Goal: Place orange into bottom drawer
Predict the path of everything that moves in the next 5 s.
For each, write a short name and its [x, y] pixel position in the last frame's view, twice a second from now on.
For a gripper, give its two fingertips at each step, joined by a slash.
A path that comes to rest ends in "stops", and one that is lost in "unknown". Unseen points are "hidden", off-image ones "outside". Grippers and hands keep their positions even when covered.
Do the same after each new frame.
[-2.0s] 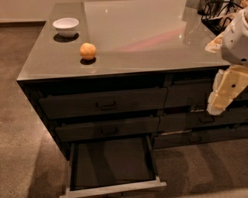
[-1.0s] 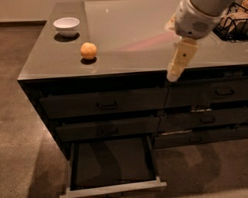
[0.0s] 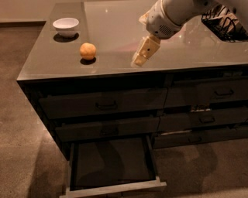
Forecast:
orange: [88, 51] [88, 51] [88, 51] [88, 51] [88, 51] [88, 51] [88, 51] [88, 51] [87, 51] [90, 53] [99, 57]
robot gripper: [135, 65]/[140, 20] [130, 63]/[136, 18] [111, 61]/[122, 20] [95, 62]/[112, 27] [92, 63]/[110, 31] [87, 64]/[106, 34] [79, 67]/[102, 38] [76, 63]/[95, 42] [78, 60]/[91, 45] [83, 60]/[91, 48] [93, 66]/[100, 50]

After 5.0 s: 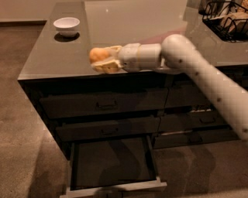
orange: [99, 57] [111, 76] [122, 96] [124, 106] [132, 131] [135, 137] [134, 138] [133, 145] [131, 153] [133, 153] [129, 158]
robot gripper: [93, 66]/[100, 50] [105, 86]/[112, 69] [116, 105]/[122, 89] [119, 115]/[125, 99] [127, 139]/[132, 125] [130, 145]/[135, 131] [129, 145]/[134, 131] [129, 152]/[133, 139] [128, 159]/[131, 147] [130, 160]/[132, 148] [128, 164]/[129, 152]

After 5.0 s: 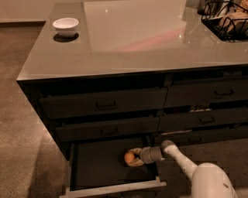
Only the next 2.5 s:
orange: [129, 158] [128, 161] [128, 163] [127, 164] [123, 164] [121, 164]
robot gripper: [128, 164]/[129, 152] [127, 168]/[127, 155] [127, 169]/[127, 156] [128, 172]/[127, 156] [129, 176]/[127, 153] [130, 179]/[127, 151]

